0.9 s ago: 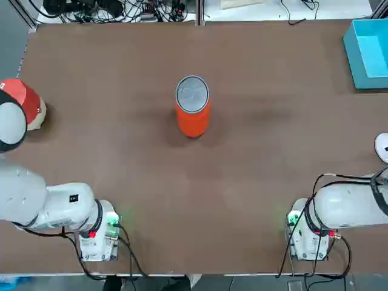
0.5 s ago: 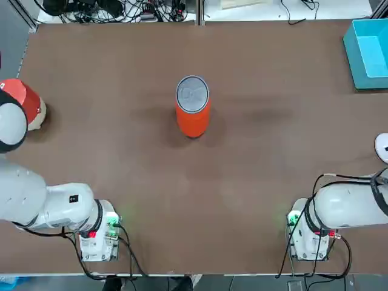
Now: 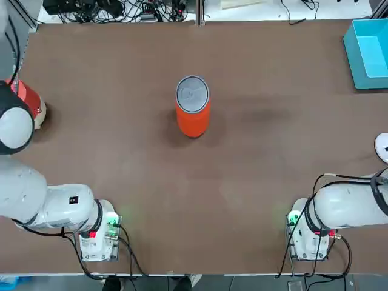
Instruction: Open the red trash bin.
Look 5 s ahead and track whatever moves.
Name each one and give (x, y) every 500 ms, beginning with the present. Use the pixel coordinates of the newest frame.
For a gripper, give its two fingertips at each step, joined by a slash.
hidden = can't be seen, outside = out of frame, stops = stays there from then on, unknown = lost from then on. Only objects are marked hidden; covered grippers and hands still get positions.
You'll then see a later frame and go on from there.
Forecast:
left gripper: outside (132, 38)/(130, 35) (148, 52)/(146, 49) (166, 70)/(164, 67) (173, 81)/(171, 78) (176, 88)/(174, 85) (176, 91)/(175, 88) stops
right gripper: outside (327, 9)/(329, 10) (308, 16)/(309, 17) (277, 32)/(278, 33) (253, 45)/(254, 46) (241, 55)/(243, 56) (231, 64)/(233, 65) (220, 73)/(222, 74) (212, 86)/(213, 87) (204, 94)/(206, 95) (200, 98)/(202, 99)

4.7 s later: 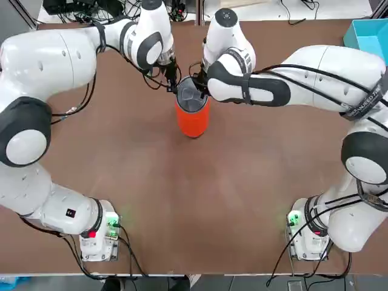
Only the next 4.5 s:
gray trash bin lid: (192, 94) (192, 94) (192, 95) (192, 92) (186, 88) stops
left gripper: (176, 93)/(175, 90) (176, 93)/(175, 90) (176, 93)/(175, 90) (176, 93)/(175, 90) (176, 93)/(175, 90) (162, 64)/(161, 61) outside outside outside outside
right gripper: (201, 98)/(202, 99) (200, 99)/(202, 100) (199, 99)/(201, 101) (202, 90)/(204, 92) (215, 53)/(219, 55) (237, 19)/(256, 28) outside outside outside outside

